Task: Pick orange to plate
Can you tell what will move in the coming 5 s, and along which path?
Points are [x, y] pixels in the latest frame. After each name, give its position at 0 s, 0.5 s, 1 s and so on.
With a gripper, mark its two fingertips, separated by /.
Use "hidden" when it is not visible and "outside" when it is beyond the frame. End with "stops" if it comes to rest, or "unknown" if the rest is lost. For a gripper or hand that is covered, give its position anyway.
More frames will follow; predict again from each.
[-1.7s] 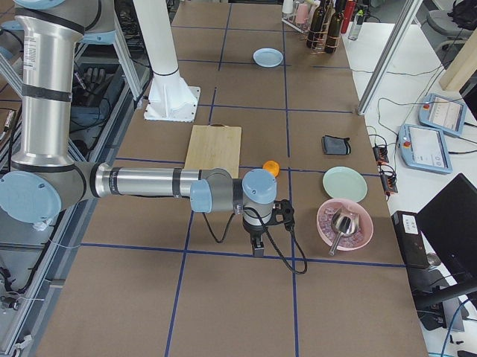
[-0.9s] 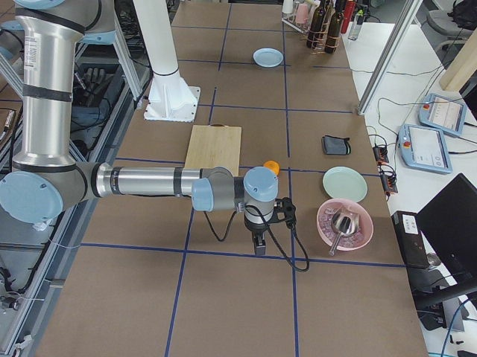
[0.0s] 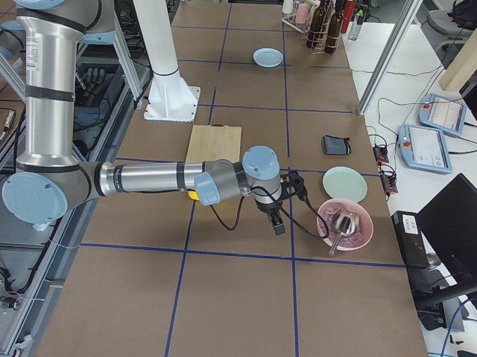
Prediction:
light blue plate: [268, 57] [268, 57] [268, 57] [268, 57] [268, 57] [269, 59] [271, 61] [271, 69] [270, 85] [269, 100] [268, 107]
robot's left gripper: outside outside/[276, 3] [278, 19]/[275, 25] [272, 36]/[272, 42] [268, 46]/[268, 51] [266, 51]/[267, 54] [267, 53]/[267, 53] [274, 59]/[274, 59] [274, 82]/[274, 82] [266, 95]/[266, 95] [264, 90]/[265, 94]

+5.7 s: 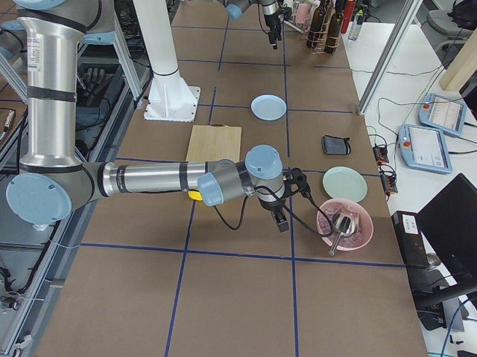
orange: hidden hidden hidden hidden [271, 169] [271, 169] [271, 169] [271, 168] [271, 161] [272, 153] [272, 134]
robot's left gripper: [278, 43]/[274, 51] [283, 9]/[278, 17] outside/[268, 3] outside/[259, 2] outside stops
robot's right gripper: [272, 203]/[282, 227] [272, 203]/[282, 227] [272, 204]/[282, 227] [272, 203]/[282, 226] [276, 182]/[286, 204] [277, 149]/[286, 167] [275, 148]/[283, 164] [272, 159]/[280, 174] [268, 162]/[276, 176] [270, 158]/[276, 169] [274, 120]/[278, 130]

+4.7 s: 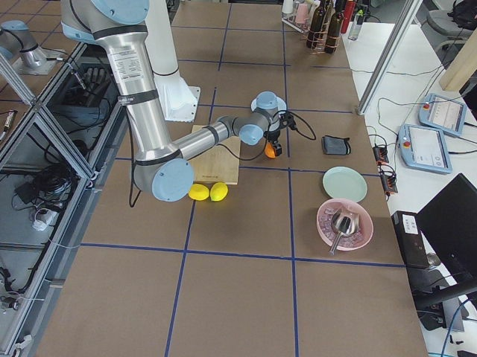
orange: [272, 150] [272, 122] [271, 103] stops
robot's right gripper: [271, 145]/[277, 156] [277, 105]/[280, 114] [270, 100]/[273, 108] [269, 99]/[272, 109] [283, 94]/[287, 105] [297, 116]/[309, 129] [299, 172]/[316, 188] [269, 226]/[280, 249] [251, 235]/[257, 260] stops

